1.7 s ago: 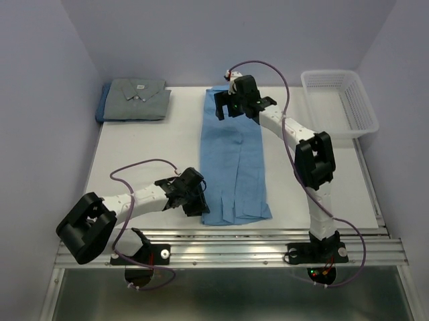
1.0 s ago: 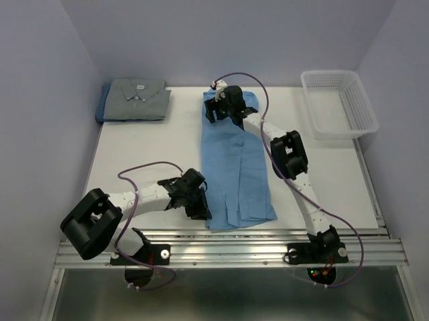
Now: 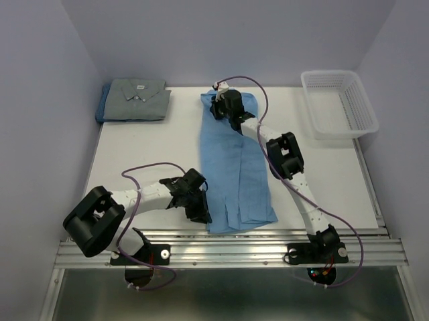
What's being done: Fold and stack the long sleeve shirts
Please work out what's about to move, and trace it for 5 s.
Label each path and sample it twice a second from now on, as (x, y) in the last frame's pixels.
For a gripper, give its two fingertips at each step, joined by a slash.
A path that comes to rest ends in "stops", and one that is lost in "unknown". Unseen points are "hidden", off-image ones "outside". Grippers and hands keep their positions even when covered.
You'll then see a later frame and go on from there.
light blue long sleeve shirt: (235, 164) (235, 162) (235, 161) (235, 161) (236, 161) (238, 161) (239, 162) (237, 159) (231, 149) (229, 132) (228, 129)
robot's left gripper: (207, 222)/(211, 221) (206, 224)/(210, 223) (203, 223)/(210, 222) (194, 216)/(210, 212) (213, 219)/(224, 217) (215, 227)/(224, 224) (217, 236)/(223, 234) (221, 229)/(221, 229) (216, 207)/(216, 207) (208, 157)/(208, 157) (201, 141)/(201, 141)
robot's right gripper: (210, 109)/(210, 109) (211, 100)/(213, 99) (209, 104)/(226, 96) (242, 96)/(265, 96) (262, 193)/(283, 197) (270, 206)/(292, 213) (272, 211)/(284, 216) (273, 216)/(273, 216) (269, 187)/(269, 187) (260, 145)/(260, 145) (254, 133)/(254, 133)

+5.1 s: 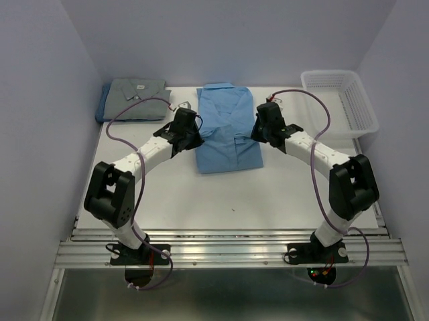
robot's left gripper: (201, 142)/(201, 142) (189, 147)/(207, 140) (183, 156)/(201, 149) (195, 151)/(205, 147) (201, 147)/(201, 147) (203, 140)/(203, 140) (206, 135)/(206, 135) (199, 141)/(209, 139) (187, 135)/(207, 131) (191, 166)/(209, 161) (207, 180)/(224, 173)
robot's right gripper: (254, 133)/(254, 133) (239, 131)/(257, 134) (242, 134)/(260, 133) (238, 142)/(253, 136) (234, 137)/(246, 130) (243, 135)/(243, 135) (252, 131)/(253, 131) (247, 134)/(253, 133) (242, 131)/(260, 126) (231, 142)/(245, 138) (226, 137)/(240, 134)

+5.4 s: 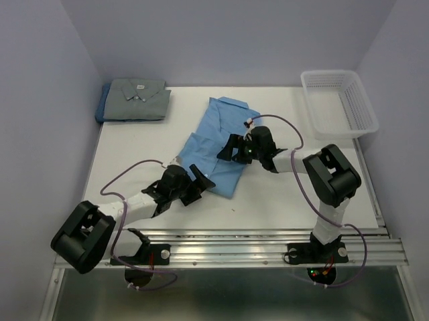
light blue long sleeve shirt: (220, 146) (218, 159) (218, 162) (218, 163) (218, 165) (211, 169) (210, 169) (211, 166) (213, 160) (215, 156) (217, 153)
robot's left gripper: (200, 195)/(214, 184) (189, 202)/(198, 189) (192, 195)/(197, 187) (195, 188)/(195, 188) (189, 178)/(189, 178) (192, 167)/(192, 167) (190, 166)/(190, 166) (195, 160)/(195, 160) (215, 142)/(215, 142) (230, 138)/(230, 138) (229, 144)/(243, 142)
robot's right gripper: (217, 158)/(231, 160) (216, 169)/(231, 175) (217, 170)/(232, 176) (222, 167)/(240, 167) (208, 163)/(210, 162) (195, 185)/(196, 184) (230, 150)/(234, 149) (239, 153)/(241, 152) (237, 154)/(238, 154) (237, 153)/(239, 153) (249, 141)/(254, 141)

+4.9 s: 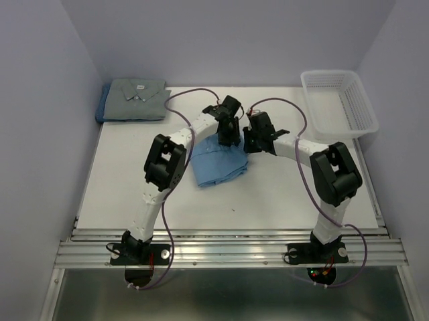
light blue long sleeve shirt: (217, 154) (217, 152) (217, 152) (220, 153) (227, 158) (230, 160) (231, 160) (236, 162) (236, 162) (235, 163) (233, 166)
robot's left gripper: (230, 145)/(238, 144) (219, 120)/(241, 117) (174, 140)/(192, 130) (202, 148)/(217, 141) (205, 158)/(223, 152) (227, 165)/(247, 164) (237, 180)/(256, 180) (252, 175)/(270, 177) (154, 158)/(174, 146) (142, 170)/(160, 155) (161, 170)/(177, 157)
robot's right gripper: (245, 149)/(248, 148) (244, 132)/(264, 130) (212, 135)/(225, 132) (217, 130)/(231, 131) (220, 129)/(234, 129) (237, 130)/(253, 129) (243, 150)/(258, 154) (248, 128)/(263, 129) (226, 127)/(244, 124) (198, 179)/(217, 168) (213, 175)/(214, 174)

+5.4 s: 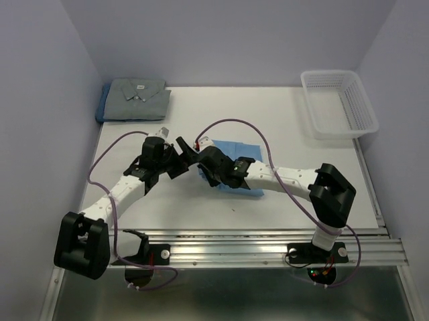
light blue long sleeve shirt: (232, 168) (231, 170) (230, 171) (228, 173) (215, 161) (184, 129) (148, 106) (112, 119) (157, 139) (193, 150) (201, 154)
robot's left gripper: (187, 168)/(201, 157) (194, 172)/(206, 158) (192, 175)/(204, 160) (201, 181)/(213, 166) (214, 171)/(214, 170) (191, 134)/(193, 134) (148, 110)/(149, 110) (108, 121)/(110, 121) (169, 141)/(170, 141) (208, 155)/(214, 156) (242, 140)/(263, 142)
robot's right gripper: (209, 176)/(210, 176) (208, 183)/(209, 182) (208, 183)/(209, 182) (207, 181)/(208, 180) (203, 183)/(204, 182) (207, 188)/(224, 173) (233, 185)/(254, 174) (238, 187)/(259, 175) (239, 188)/(261, 176) (241, 186)/(263, 175) (243, 187)/(264, 175)

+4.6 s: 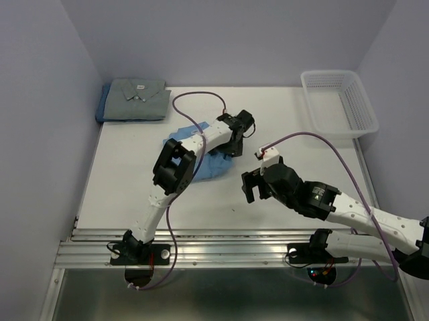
light blue long sleeve shirt: (199, 152) (202, 155) (202, 155) (206, 155) (208, 154) (210, 152) (199, 138) (170, 107) (166, 95) (153, 84) (157, 91)
robot's left gripper: (213, 154)/(232, 157) (238, 132)/(260, 133) (154, 150)/(174, 139) (162, 162)/(179, 153) (175, 157)/(192, 151) (193, 154)/(195, 153) (186, 131)/(186, 131) (159, 91)/(159, 91) (152, 76)/(152, 76) (139, 66)/(139, 66) (147, 77)/(147, 77)
robot's right gripper: (242, 186)/(264, 175) (242, 185)/(263, 173) (220, 151)/(240, 147) (211, 158)/(229, 155) (212, 157)/(230, 154) (213, 157)/(231, 155) (225, 156)/(244, 152) (249, 156)/(271, 152) stops

